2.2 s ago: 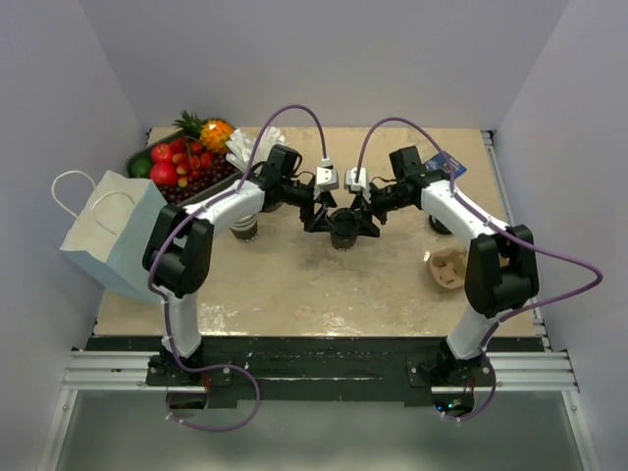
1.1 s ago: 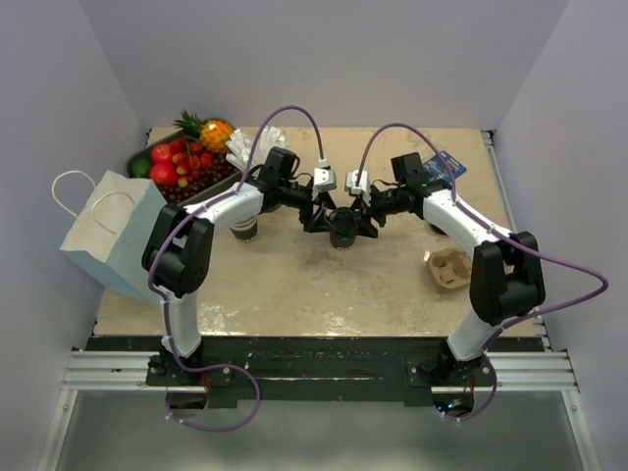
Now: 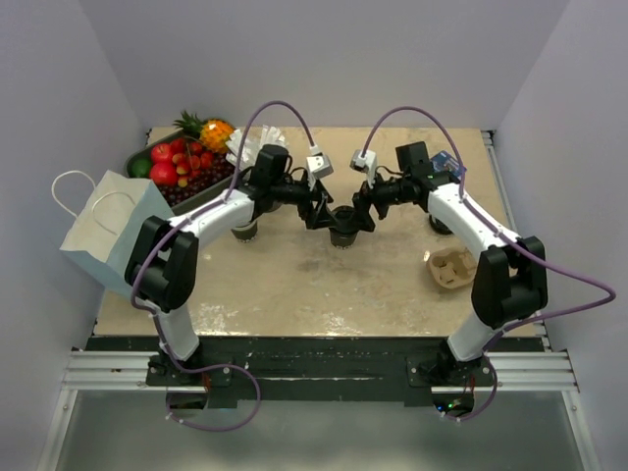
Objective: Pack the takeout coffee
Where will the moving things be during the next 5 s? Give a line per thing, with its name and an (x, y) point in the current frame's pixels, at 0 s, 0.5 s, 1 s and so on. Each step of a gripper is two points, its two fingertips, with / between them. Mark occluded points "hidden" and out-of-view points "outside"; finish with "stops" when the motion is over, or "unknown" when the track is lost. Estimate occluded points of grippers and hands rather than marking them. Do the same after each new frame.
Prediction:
robot's left gripper: (332, 201)/(339, 223) (313, 198)/(321, 202) (317, 213)/(321, 214) (318, 213)/(323, 214) (321, 214)/(327, 216) (321, 216)/(328, 218) (321, 213)/(328, 216) (323, 214)/(327, 216) (323, 214)/(327, 216) (322, 214)/(327, 217) (319, 203)/(329, 211)
robot's right gripper: (346, 226)/(356, 204) (368, 214)/(373, 212) (367, 219)/(370, 221) (364, 218)/(367, 221) (361, 218)/(364, 220) (360, 219)/(363, 221) (360, 219)/(362, 221) (359, 221)/(360, 222) (359, 223)/(360, 223) (359, 223)/(360, 223) (359, 216)/(362, 216)

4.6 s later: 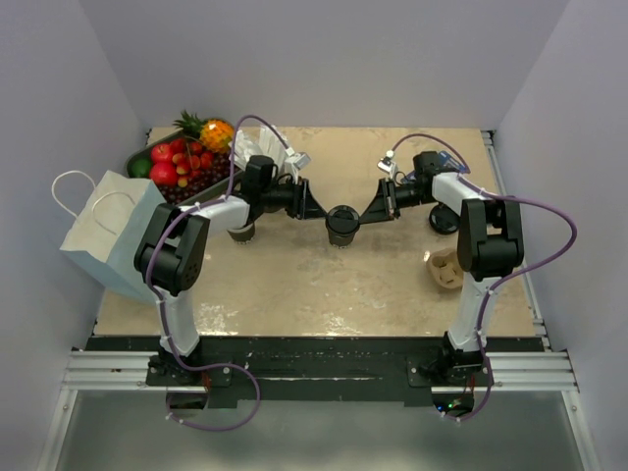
black lidded coffee cup: (342, 225) (344, 222) (343, 248) (345, 262) (345, 263) (341, 262) (332, 258) (315, 253) (308, 252) (308, 252) (313, 239)
robot's left gripper: (322, 214)/(327, 216) (320, 200)/(330, 210) (322, 205)/(330, 217) (316, 229)/(321, 248) (327, 257)/(330, 278) (331, 257)/(335, 270) (332, 248)/(334, 254) (314, 234)/(322, 253) (287, 226)/(301, 252) (256, 216)/(277, 239) (258, 214)/(279, 235)
robot's right gripper: (359, 223)/(360, 223) (360, 212)/(365, 211) (362, 209)/(370, 204) (370, 253)/(370, 234) (366, 273)/(365, 255) (358, 274)/(358, 264) (346, 260)/(347, 258) (346, 244)/(349, 231) (330, 254)/(314, 224) (321, 260)/(295, 239) (313, 265)/(299, 244)

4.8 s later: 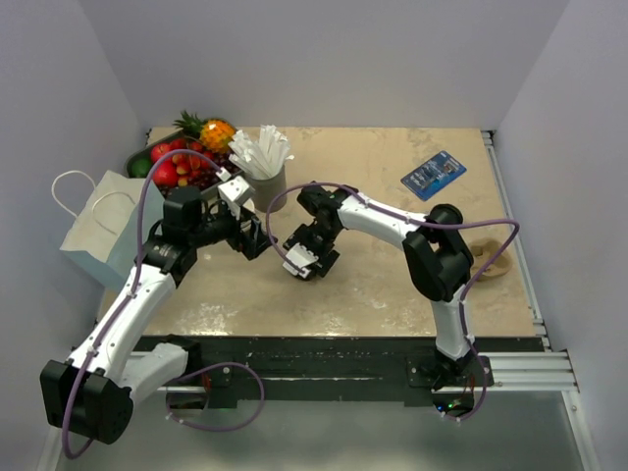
black lidded coffee cup: (308, 252) (320, 224) (315, 200) (315, 205) (314, 209) (314, 209) (315, 210) (323, 214) (331, 219) (335, 223) (324, 209)
robot's left gripper: (255, 216)/(276, 238) (263, 196)/(283, 217) (270, 188)/(289, 208) (284, 179)/(302, 200) (296, 168)/(315, 187) (295, 170)/(315, 190) (294, 174)/(314, 193) (300, 180)/(319, 199) (303, 184)/(322, 204) (306, 194)/(324, 214) (298, 180)/(317, 201)
robot's right gripper: (318, 267)/(297, 251) (315, 238)/(317, 217) (307, 209)/(316, 193) (306, 212)/(315, 198) (305, 214)/(314, 200) (305, 215)/(314, 201) (305, 216)/(314, 201) (308, 226)/(320, 206) (314, 229)/(326, 206) (318, 232)/(331, 211) (307, 217)/(318, 198)

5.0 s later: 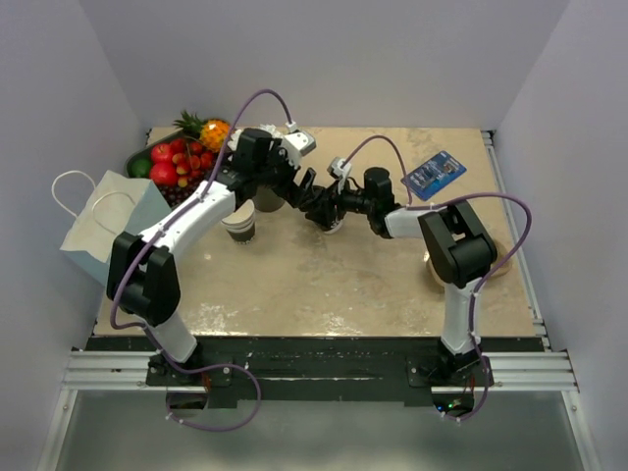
robot's left gripper: (293, 175)/(313, 195) (279, 168)/(302, 187) (284, 171)/(305, 191) (286, 172)/(307, 193) (286, 167)/(308, 190) (303, 166)/(318, 191) (294, 194)/(297, 209) (304, 197)/(306, 208) (308, 206)/(309, 211) stops

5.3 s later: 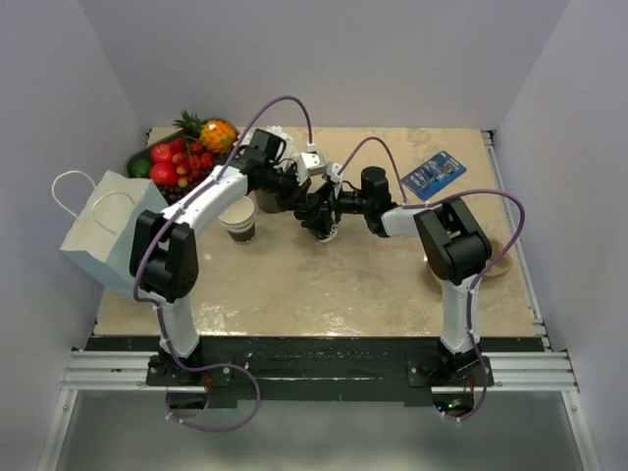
black lidded coffee cup: (318, 216) (325, 223) (328, 223) (329, 223) (330, 226) (332, 236) (333, 240) (333, 240) (335, 239) (337, 238) (331, 236)
robot's left gripper: (310, 210)/(310, 210) (311, 213)/(311, 213) (298, 217)/(301, 230) (294, 215)/(295, 233) (306, 221)/(305, 234) (308, 241)/(305, 251) (313, 245)/(311, 253) (314, 243)/(312, 252) (315, 243)/(314, 252) (317, 245)/(317, 246) (309, 238)/(309, 239)
robot's right gripper: (301, 224)/(308, 199) (307, 232)/(312, 206) (312, 233)/(315, 209) (315, 231)/(312, 209) (319, 240)/(310, 220) (322, 251)/(311, 232) (322, 248)/(311, 230) (323, 249)/(312, 231) (324, 249)/(313, 230) (326, 247)/(316, 229) (323, 244)/(312, 223)

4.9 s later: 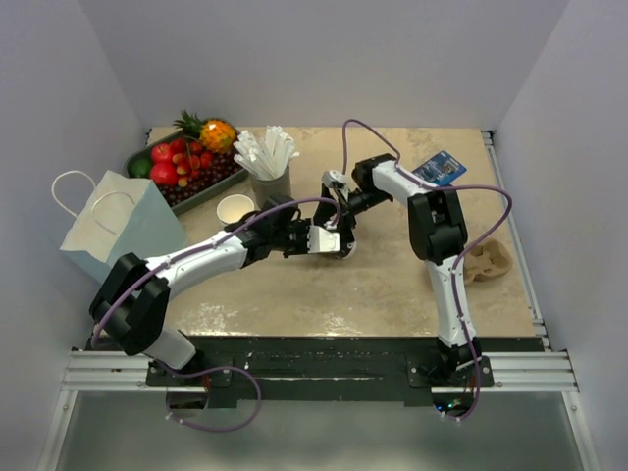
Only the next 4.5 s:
black lidded coffee cup: (333, 236) (318, 231) (317, 223) (324, 216) stops
robot's left gripper: (310, 240)/(310, 241) (301, 226)/(301, 227) (304, 219)/(304, 220) (314, 210)/(313, 216) (322, 200)/(319, 220) (276, 159)/(292, 189) (189, 130)/(222, 157) (248, 151)/(270, 178) (261, 154)/(281, 182) (259, 155)/(279, 184)
robot's right gripper: (323, 246)/(311, 224) (329, 220)/(324, 192) (345, 205)/(357, 177) (354, 196)/(373, 172) (357, 194)/(377, 171) (367, 202)/(388, 179) (366, 205)/(382, 182) (431, 214)/(449, 199) (468, 243)/(476, 224) (475, 261)/(465, 242)

